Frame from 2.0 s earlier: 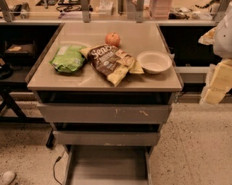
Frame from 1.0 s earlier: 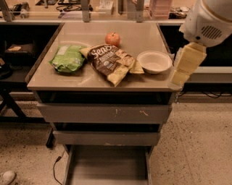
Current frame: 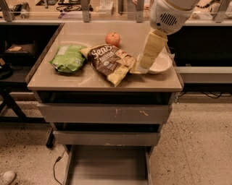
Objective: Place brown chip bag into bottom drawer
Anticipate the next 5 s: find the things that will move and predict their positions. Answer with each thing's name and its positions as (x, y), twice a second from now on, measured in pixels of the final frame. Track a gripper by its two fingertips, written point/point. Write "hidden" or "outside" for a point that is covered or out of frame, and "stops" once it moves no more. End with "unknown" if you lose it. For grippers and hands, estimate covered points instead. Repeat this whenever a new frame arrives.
robot gripper: (142, 71)/(153, 22) (118, 71)/(129, 28) (111, 71)/(121, 30) (109, 72)/(120, 32) (104, 71)/(115, 36) (100, 71)/(111, 38) (98, 73)/(110, 42) (99, 75)/(110, 49) (102, 75)/(110, 55) (104, 73)/(110, 61) (107, 70)/(109, 65)

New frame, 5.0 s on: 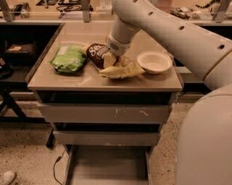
brown chip bag: (111, 62) (111, 61) (112, 61) (113, 55) (114, 48) (118, 52) (123, 57) (126, 70) (127, 83) (128, 95) (127, 117)
robot gripper: (107, 70)/(109, 65) (107, 68)/(109, 65) (108, 68)/(109, 65) (110, 59)/(112, 55) (113, 48)/(115, 44) (117, 53)/(119, 49) (120, 58)/(122, 54) (122, 70)/(124, 66) (123, 83)/(125, 79) (123, 96)/(125, 92) (124, 117)/(125, 113)

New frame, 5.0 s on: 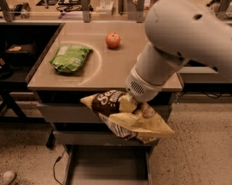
brown chip bag: (127, 117) (124, 130) (124, 134) (124, 142) (124, 146) (125, 154) (124, 160) (124, 162) (121, 165) (121, 166) (120, 167)
robot gripper: (124, 117)/(125, 113) (123, 130)/(124, 127) (123, 134)/(124, 130) (122, 142)/(124, 139) (122, 145)/(124, 142) (123, 154)/(124, 151) (123, 159)/(124, 157) (122, 160)/(123, 158) (119, 164)/(121, 162) (118, 166)/(119, 164) (118, 166)/(119, 165)

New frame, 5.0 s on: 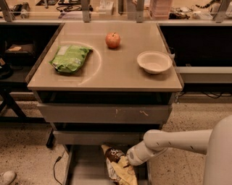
brown chip bag: (120, 167) (119, 167) (117, 167) (117, 167) (116, 166) (116, 166) (115, 167) (114, 167) (113, 166) stops
robot gripper: (118, 166)/(119, 165) (116, 167)/(117, 166) (115, 167)/(116, 166) (114, 165)/(115, 166) (114, 165)/(115, 165) (113, 164)/(114, 165) (113, 164)/(114, 165) (112, 164)/(113, 166) (111, 164)/(113, 165) stops

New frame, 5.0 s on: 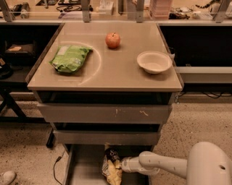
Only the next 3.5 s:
brown chip bag: (112, 165) (112, 166) (111, 166) (109, 174) stops
robot gripper: (110, 164)/(111, 165) (110, 164)/(111, 165) (108, 164)/(111, 165) (104, 163)/(110, 165) (107, 160)/(113, 163) (113, 156)/(118, 159) (118, 152)/(123, 156) (127, 155)/(131, 159)

